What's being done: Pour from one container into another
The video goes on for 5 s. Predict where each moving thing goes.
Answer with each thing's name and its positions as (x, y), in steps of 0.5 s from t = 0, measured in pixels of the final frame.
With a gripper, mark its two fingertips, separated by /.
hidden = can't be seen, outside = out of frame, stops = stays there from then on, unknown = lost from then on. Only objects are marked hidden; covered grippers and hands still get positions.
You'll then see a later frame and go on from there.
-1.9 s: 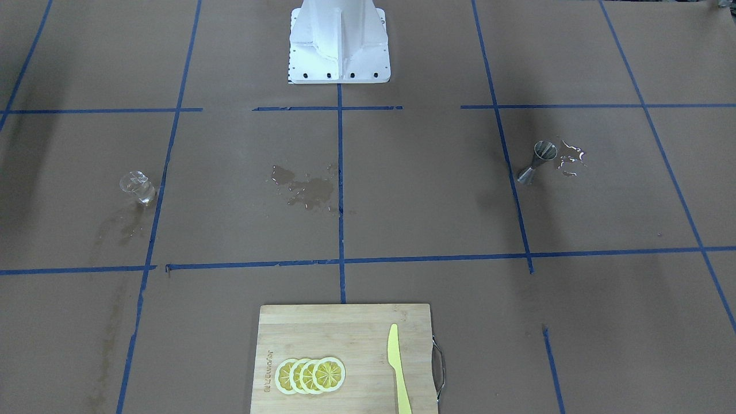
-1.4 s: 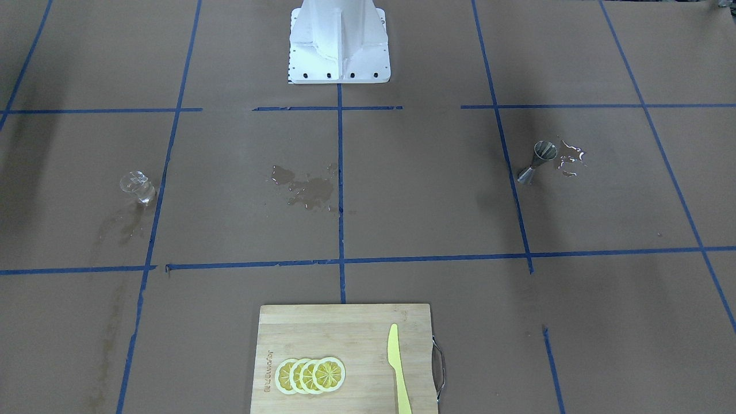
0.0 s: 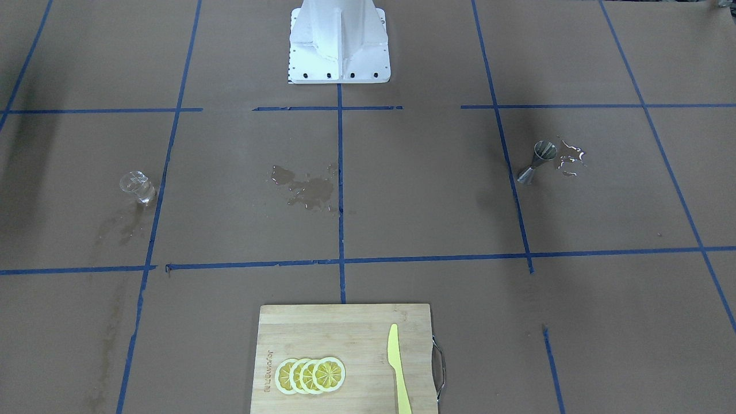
robot's left gripper: outside outside outside outside/(704, 150) (683, 155)/(634, 132) (637, 149)/(593, 132) (611, 147)/(569, 136) (603, 144)/(561, 137) (569, 153)/(529, 146) (563, 156)/(524, 150) (562, 160)/(522, 154)

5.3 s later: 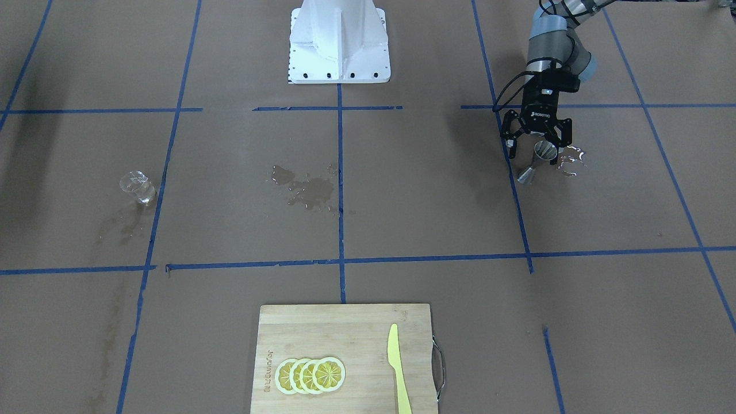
steel double-cone jigger: (537, 161) (537, 161) (537, 161) (537, 161) (537, 161) (537, 161) (540, 161) (543, 160) (540, 149) (537, 138) (535, 135)
robot's left gripper: (553, 164)/(515, 159) (550, 168)/(512, 162) (547, 171)/(513, 165) (538, 173)/(517, 169) (541, 172)/(521, 168) (542, 172)/(521, 168) (543, 172)/(523, 168) (541, 171)/(533, 169) (542, 165)/(533, 163) (539, 148)/(530, 145) (530, 145)/(522, 140)

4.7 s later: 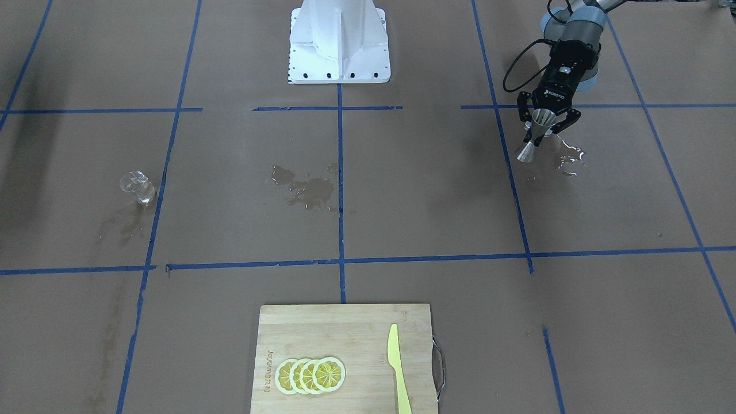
steel double-cone jigger: (536, 133) (534, 135) (484, 144) (428, 154) (386, 159) (365, 155) (345, 152) stops
robot's left gripper: (532, 144)/(523, 141) (533, 146)/(525, 141) (491, 162)/(486, 155) (429, 176)/(426, 167) (374, 170)/(372, 161) (339, 165)/(337, 157) stops
robot's right gripper: outside outside outside outside outside outside outside outside (48, 160)/(0, 162) (103, 171)/(57, 169) (131, 171)/(86, 168)

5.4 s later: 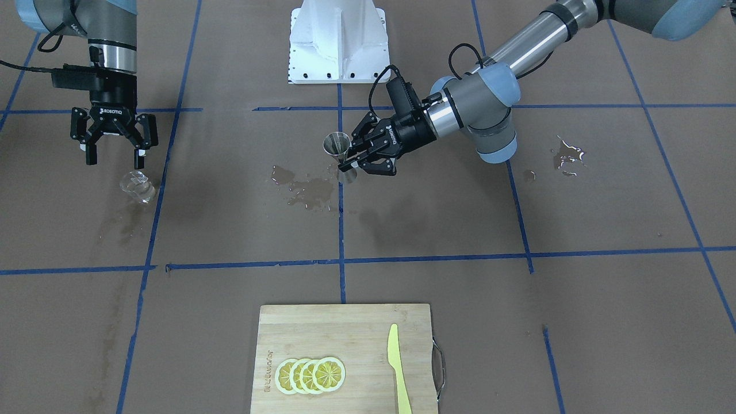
small clear glass cup: (138, 187) (138, 187) (138, 187) (138, 187) (138, 187) (137, 187) (137, 187) (136, 186) (141, 183) (145, 179) (150, 176)
robot's right gripper: (137, 172)/(93, 168) (141, 174)/(98, 169) (147, 179)/(105, 174) (151, 186)/(110, 181) (155, 190)/(114, 185) (157, 194)/(117, 189) (148, 198)/(125, 195) (148, 198)/(126, 195) (157, 192)/(135, 191) (165, 186)/(141, 187) (165, 189)/(138, 190)

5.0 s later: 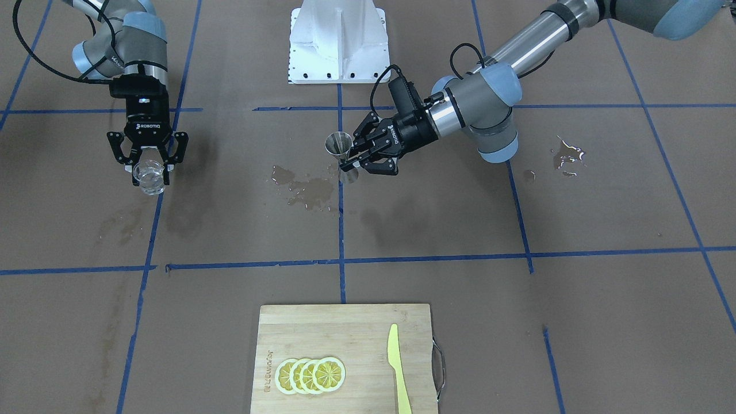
small clear glass cup: (149, 176) (182, 171) (214, 165) (247, 160) (262, 153) (277, 146) (289, 142) (298, 142) (304, 141) (307, 140) (311, 139)
robot's right gripper: (165, 188)/(138, 189) (198, 195)/(169, 197) (253, 188)/(223, 189) (266, 172)/(235, 171) (277, 171)/(248, 169) (290, 163)/(263, 159) (300, 157)/(275, 152) (310, 157)/(287, 152) (314, 157)/(291, 151) (314, 159)/(293, 153) (319, 154)/(299, 147)

